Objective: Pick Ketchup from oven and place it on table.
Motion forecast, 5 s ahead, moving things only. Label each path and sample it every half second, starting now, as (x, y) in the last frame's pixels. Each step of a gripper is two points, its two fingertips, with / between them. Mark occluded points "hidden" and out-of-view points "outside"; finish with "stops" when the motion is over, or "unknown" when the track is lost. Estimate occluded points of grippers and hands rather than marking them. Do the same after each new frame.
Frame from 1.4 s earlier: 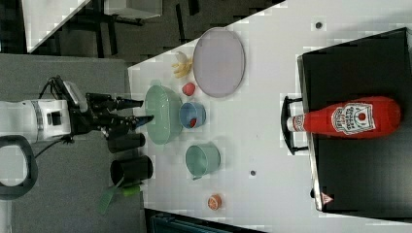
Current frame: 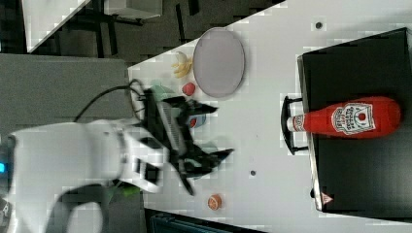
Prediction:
red ketchup bottle: (348, 118) (348, 118) (348, 118) (340, 119) (324, 120) (308, 120) (261, 114) (169, 97) (168, 104) (189, 116) (219, 126)
black robot gripper: (217, 109)/(234, 150) (268, 104)/(279, 146) (319, 100)/(324, 142) (341, 97)/(345, 139) (326, 97)/(333, 137) (311, 98)/(322, 134) (264, 92)/(279, 125) (169, 78)/(190, 103) (166, 88)/(187, 108) (187, 103)/(206, 120) (216, 114)/(233, 132)

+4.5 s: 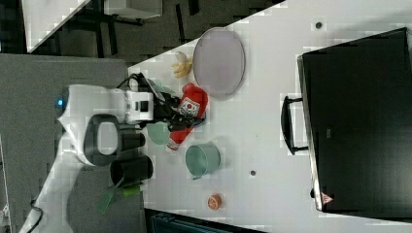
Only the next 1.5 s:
red ketchup bottle: (188, 116) (217, 125) (245, 134) (250, 136)
black robot gripper: (186, 103)/(205, 120) (215, 113)/(232, 131) (237, 122)/(253, 141) (192, 113)/(207, 135)

